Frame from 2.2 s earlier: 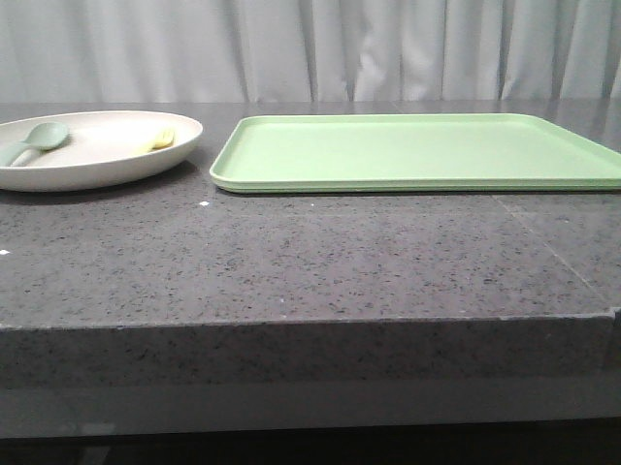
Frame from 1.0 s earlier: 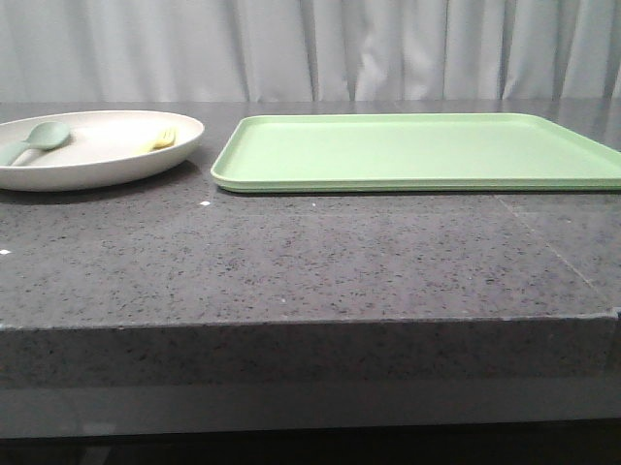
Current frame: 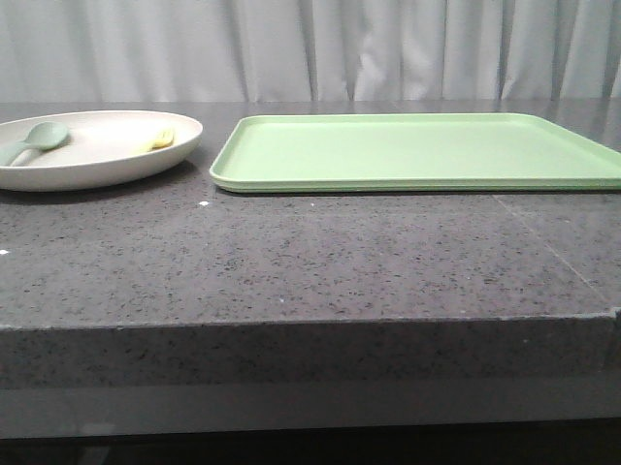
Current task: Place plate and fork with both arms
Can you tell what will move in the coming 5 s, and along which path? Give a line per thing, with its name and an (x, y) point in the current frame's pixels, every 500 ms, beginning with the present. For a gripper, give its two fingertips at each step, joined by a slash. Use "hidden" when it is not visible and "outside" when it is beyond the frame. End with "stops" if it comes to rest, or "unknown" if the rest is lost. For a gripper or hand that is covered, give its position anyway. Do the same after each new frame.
cream round plate: (85, 150) (85, 150) (85, 150) (85, 150) (85, 150) (85, 150) (85, 150) (85, 151) (113, 116) (229, 75) (316, 80)
yellow plastic fork: (150, 144) (150, 144) (150, 144) (150, 144) (150, 144) (150, 144) (150, 144) (150, 144) (184, 115) (297, 77) (376, 84)
pale green spoon: (27, 146) (27, 146) (27, 146) (27, 146) (27, 146) (27, 146) (27, 146) (27, 146) (58, 108) (170, 64) (253, 71)
robot's left gripper: outside outside outside outside outside outside outside outside outside (112, 48)/(114, 47) (238, 81)/(241, 79)

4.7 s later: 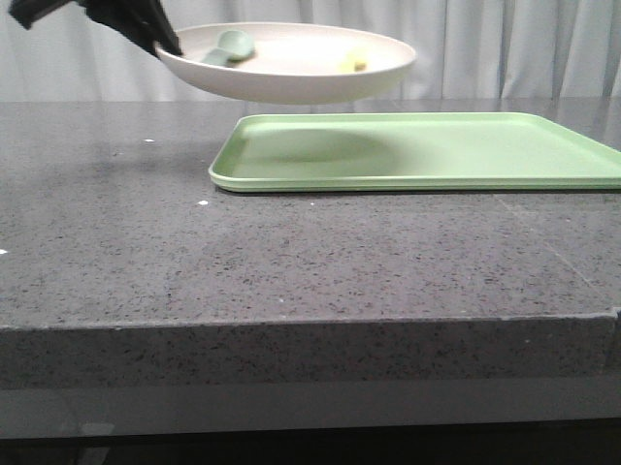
cream round plate: (286, 63) (333, 91) (380, 119) (401, 133) (401, 137) stops
yellow plastic fork: (350, 66) (391, 95) (431, 124) (447, 138) stops
pale green spoon: (225, 52) (270, 82) (315, 112) (334, 126) (334, 131) stops
robot's left gripper: (166, 53)/(168, 51) (271, 102)/(273, 101) (293, 135)/(296, 133) (292, 135)/(294, 133) (274, 139)/(311, 120) (196, 1)/outside outside outside stops
robot's right gripper: outside outside outside outside outside outside outside outside (484, 40)/(556, 39) (442, 98)/(501, 96) (432, 139)/(488, 137)

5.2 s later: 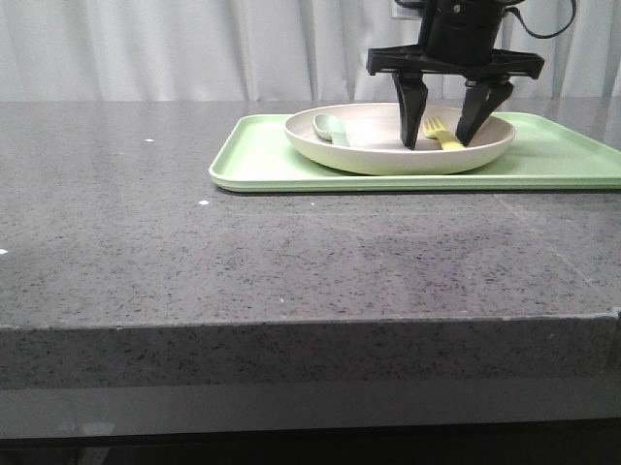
yellow plastic fork: (447, 139) (426, 139) (434, 117) (447, 51) (544, 38) (570, 118) (565, 152) stops
robot's right gripper: (430, 140)/(478, 141) (435, 140)/(455, 141) (437, 128)/(453, 129) (452, 49)/(469, 50) outside (581, 131)/(601, 132) (565, 152)/(601, 155) (567, 24)/(618, 27) outside outside outside

